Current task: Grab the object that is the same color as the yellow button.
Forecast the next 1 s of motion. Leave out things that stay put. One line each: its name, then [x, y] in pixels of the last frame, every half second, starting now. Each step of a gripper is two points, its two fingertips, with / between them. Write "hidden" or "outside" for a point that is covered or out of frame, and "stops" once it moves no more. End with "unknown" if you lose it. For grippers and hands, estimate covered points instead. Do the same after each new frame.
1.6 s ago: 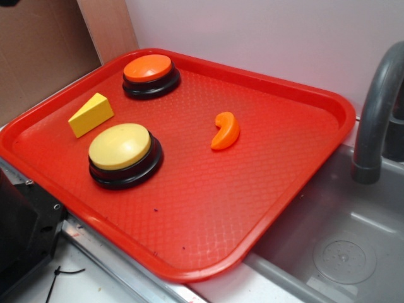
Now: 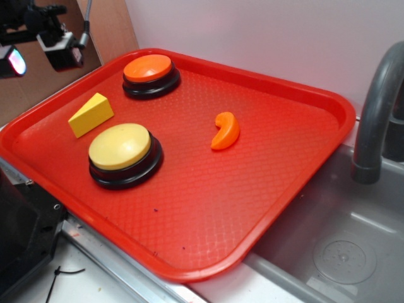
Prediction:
robot's right gripper: [23, 71]/[71, 64] [66, 103]/[109, 98] [90, 116]/[123, 113]

